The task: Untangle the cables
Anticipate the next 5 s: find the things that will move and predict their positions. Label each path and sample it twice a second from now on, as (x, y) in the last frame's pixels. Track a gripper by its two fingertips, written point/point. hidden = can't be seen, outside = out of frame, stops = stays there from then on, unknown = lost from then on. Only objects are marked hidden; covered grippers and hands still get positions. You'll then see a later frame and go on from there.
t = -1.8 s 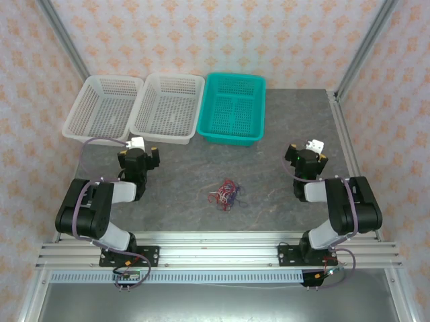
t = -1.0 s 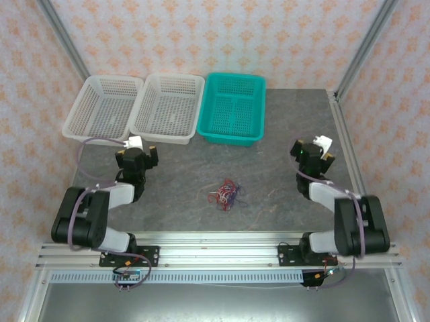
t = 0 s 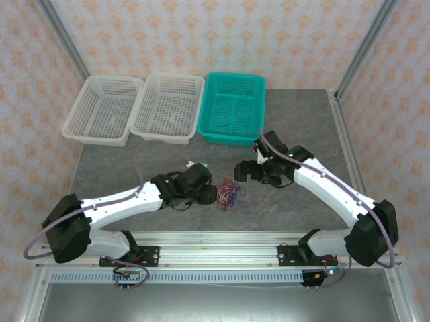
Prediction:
red cable: (223, 194) (224, 196) (221, 196) (205, 189) (194, 185) (191, 182) (196, 177) (208, 180) (211, 180) (214, 179) (213, 175)
red cable: (227, 193) (227, 195) (225, 195) (213, 189) (206, 185) hidden hidden (234, 170) (235, 171) stops
dark blue cable: (233, 197) (234, 198) (233, 198) (223, 192) (217, 188) hidden hidden hidden hidden hidden hidden
dark blue cable: (234, 195) (235, 196) (233, 197) (224, 191) (218, 188) hidden hidden hidden hidden hidden hidden
white cable: (224, 195) (224, 196) (223, 196) (212, 190) (205, 187) hidden hidden (234, 167) stops
robot's left gripper: (201, 192)/(214, 193) (213, 196)/(213, 196) (214, 193)/(214, 193) (167, 181)/(167, 181) (171, 185)/(171, 185) (172, 183)/(172, 183) (152, 179)/(152, 179) (184, 186)/(194, 190) (189, 176)/(203, 198) (207, 172)/(219, 195) (208, 174)/(208, 174)
robot's right gripper: (239, 177)/(262, 179) (233, 179)/(256, 184) (230, 190)/(235, 191) (292, 181)/(295, 182) (232, 178)/(245, 173) (207, 190)/(211, 181) (230, 174)/(231, 174) (235, 171)/(236, 170) (240, 172)/(241, 171) (238, 174)/(239, 173) (240, 176)/(242, 173)

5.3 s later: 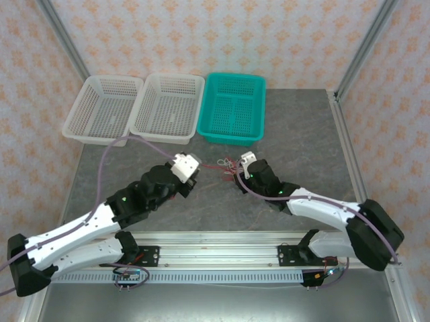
red cable: (207, 169) (198, 161) (194, 158) (194, 157) (172, 149) (147, 141) (202, 117) (234, 97) (229, 100) (225, 103) (225, 103)
red cable: (235, 172) (248, 170) (250, 168) (242, 168) (254, 168) (276, 168) (271, 171) (271, 171) (271, 171) (262, 174) (228, 182)
dark blue cable: hidden hidden hidden (250, 181) (258, 180) (274, 180) (274, 180) (274, 180) (274, 180) (266, 184) (239, 197)
dark blue cable: hidden hidden hidden (250, 181) (258, 180) (274, 180) (274, 180) (274, 180) (274, 180) (266, 184) (239, 197)
white cable: (229, 167) (245, 168) (247, 171) (236, 174) (243, 174) (258, 174) (259, 174) (259, 174) (259, 174) (252, 180) (226, 200)
robot's left gripper: (196, 163)/(197, 164) (168, 152)/(169, 152) (184, 160)/(185, 160) (183, 159)/(184, 160) (137, 150)/(138, 150) (136, 155)/(136, 155) (195, 117)/(196, 117) (229, 96)/(230, 96) (215, 97)/(234, 98) (206, 141)/(224, 152) (173, 147)/(195, 153)
robot's right gripper: (238, 173)/(243, 171) (276, 170)/(280, 172) (247, 174)/(262, 173) (231, 166)/(245, 157) (256, 160)/(256, 160) (289, 161)/(292, 163) (255, 151)/(270, 158) (261, 162)/(275, 171) (265, 165)/(280, 175) (257, 171)/(272, 176) (226, 197)/(231, 195)

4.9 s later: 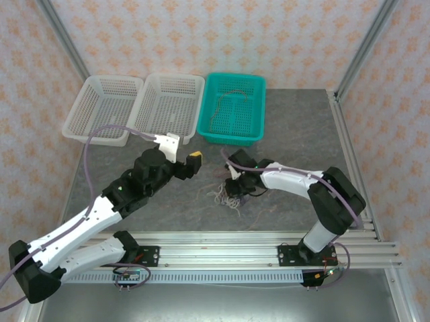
red cable: (228, 182) (225, 183) (225, 183) (225, 183) (225, 183) (225, 183) (226, 183) (224, 175) (220, 162) (208, 157) (179, 141)
dark blue cable: (239, 197) (236, 197) (236, 197) (236, 197) (236, 197) (236, 197) (236, 197) (245, 194) (259, 189) (258, 191) hidden
dark blue cable: (239, 197) (236, 197) (236, 197) (236, 197) (236, 197) (236, 197) (236, 197) (245, 194) (260, 189) (259, 191) hidden
white cable: (226, 199) (224, 203) (224, 203) (224, 203) (224, 203) (224, 203) (224, 203) (231, 199) (244, 193) (249, 194) (259, 195)
robot's left gripper: (177, 145)/(198, 152) (187, 160)/(202, 161) (196, 181)/(210, 174) (206, 166)/(223, 165) (218, 155)/(225, 172) (228, 166)/(228, 179) (232, 174)/(232, 174) (233, 167)/(233, 167) (210, 150)/(210, 150) (207, 149)/(207, 149) (172, 135)/(172, 135)
robot's right gripper: (230, 192)/(232, 191) (235, 165)/(251, 162) (239, 168)/(256, 169) (236, 179)/(249, 181) (249, 177)/(262, 180) (250, 176)/(264, 179) (250, 183)/(263, 187) (242, 182)/(252, 186) (274, 185)/(276, 186) (242, 172)/(256, 175) (265, 188)/(270, 191)

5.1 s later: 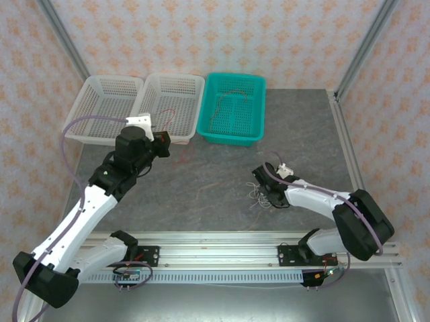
red cable: (173, 138) (208, 97) (239, 94) (232, 113) (230, 117) stops
dark blue cable: hidden (277, 196) (277, 195) (277, 195) (277, 195) hidden (237, 194) (237, 193) (236, 192) (236, 191) (243, 183)
dark blue cable: hidden (277, 196) (277, 195) (277, 195) (277, 195) hidden (237, 194) (237, 193) (236, 192) (236, 192) (243, 187)
white cable: (261, 195) (262, 195) (262, 194) (262, 194) (262, 194) (247, 197) (223, 199) (221, 199) (220, 199) (221, 199) (229, 194)
robot's left gripper: (167, 133)/(167, 133) (185, 76)/(185, 76) (229, 69)/(229, 69) (225, 95)/(238, 93) (217, 90)/(236, 93) (188, 145)/(205, 153) (179, 162)/(196, 165) (213, 166)/(226, 169) (245, 170)/(254, 174) (246, 179)/(246, 179) (254, 157)/(254, 157)
robot's right gripper: (269, 188)/(273, 190) (257, 170)/(270, 177) (265, 164)/(278, 172) (266, 167)/(279, 175) (272, 178)/(288, 188) (255, 192)/(257, 193) (220, 186)/(231, 186) (268, 170)/(281, 176) (272, 174)/(285, 181) (270, 174)/(283, 181) (242, 180)/(255, 181)

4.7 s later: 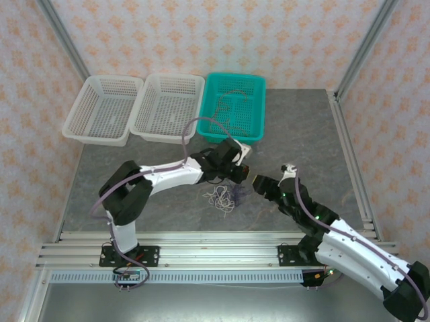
dark blue cable: (236, 191) (247, 178) (241, 180) (234, 182) (227, 184) (233, 181) (238, 174) (220, 159) (181, 152) (182, 157) (184, 120)
dark blue cable: (236, 192) (247, 184) (247, 179) (247, 174) (247, 168) (247, 168) (250, 167) (262, 160) (280, 160) stops
white cable: (221, 199) (234, 191) (237, 189) (241, 186) (245, 184) (245, 186) (249, 184) (261, 181) (273, 180) (271, 179) (269, 178)
robot's left gripper: (247, 173)/(247, 173) (254, 154)/(254, 154) (204, 118)/(204, 118) (183, 164)/(185, 164) (186, 161)/(198, 168) (236, 167)/(245, 176) (244, 164)/(244, 164) (217, 142)/(217, 142) (156, 129)/(156, 129) (170, 143)/(170, 143) (182, 97)/(182, 97)
robot's right gripper: (257, 177)/(270, 181) (239, 176)/(249, 175) (260, 173)/(264, 175) (259, 166)/(259, 166) (248, 160)/(248, 160) (247, 163)/(247, 163) (249, 163)/(253, 162) (263, 166)/(268, 167) (285, 176)/(289, 180) (275, 169)/(276, 170) (273, 168)/(274, 170)

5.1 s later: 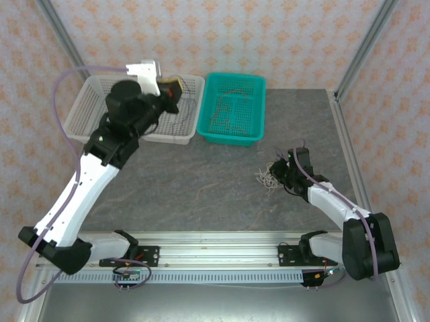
dark blue cable: (183, 111) (177, 104) (177, 116) stops
dark blue cable: (281, 158) (283, 158) (284, 159) (281, 160) (221, 168) (222, 167) (221, 167) (219, 167) (217, 167) (212, 166) (210, 166)
white cable: (269, 178) (271, 178) (272, 179) (269, 180) (226, 184) (225, 183) (224, 183) (223, 184) (223, 186) (217, 183) (211, 182)
robot's left gripper: (178, 80)/(178, 80) (168, 37)/(168, 37) (170, 98)/(180, 95) (154, 87)/(175, 75) (173, 132)/(192, 125) (200, 155)/(209, 153) (202, 166)/(208, 165) (208, 162)/(208, 162) (208, 158)/(208, 158) (203, 151)/(203, 151) (203, 154)/(203, 154)
robot's right gripper: (273, 168)/(274, 169) (275, 167)/(277, 168) (276, 170)/(278, 172) (271, 171)/(273, 173) (231, 168)/(244, 171) (255, 160)/(271, 164) (254, 163)/(271, 168) (253, 165)/(270, 170) (229, 163)/(246, 166) (238, 175)/(239, 175) (223, 164)/(233, 167)

